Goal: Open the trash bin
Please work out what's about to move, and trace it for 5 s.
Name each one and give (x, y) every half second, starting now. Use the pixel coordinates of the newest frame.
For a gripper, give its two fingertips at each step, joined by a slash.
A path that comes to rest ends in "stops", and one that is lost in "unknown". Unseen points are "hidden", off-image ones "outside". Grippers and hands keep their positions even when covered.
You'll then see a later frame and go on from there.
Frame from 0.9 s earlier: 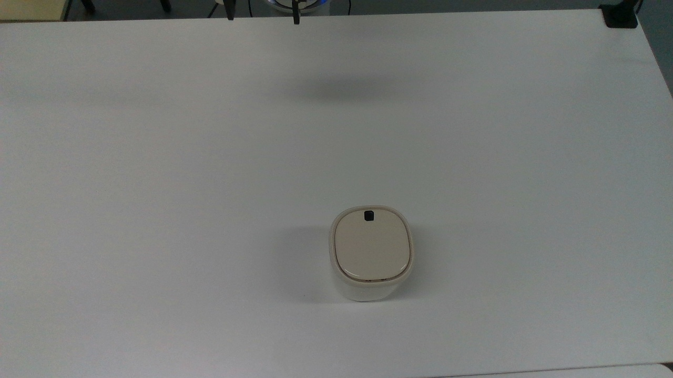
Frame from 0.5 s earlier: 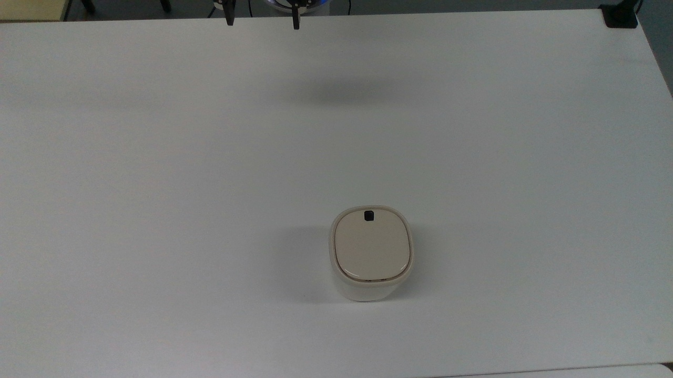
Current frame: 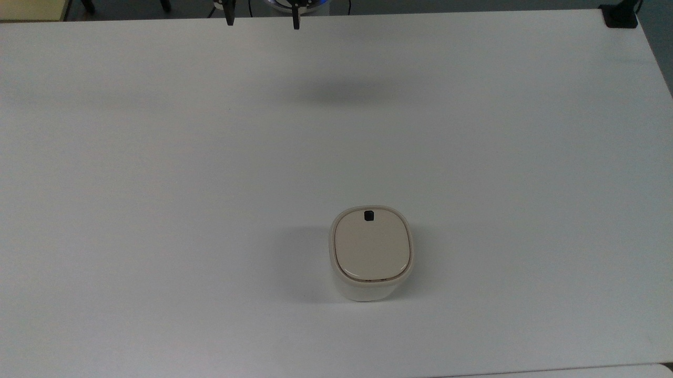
beige trash bin lid: (372, 245) (372, 245) (372, 245) (372, 245) (372, 245) (372, 245) (372, 245) (373, 245) (377, 248) (379, 258) (381, 264)
gripper: (236, 24)/(295, 28) (236, 25)/(295, 28) (237, 34)/(296, 32) (275, 88)/(302, 86) (327, 157)/(328, 157) (358, 203)/(358, 203) (364, 218)/(365, 219) (365, 223)/(366, 223) (366, 225)/(366, 225) (316, 167)/(327, 170) (282, 55)/(335, 73)

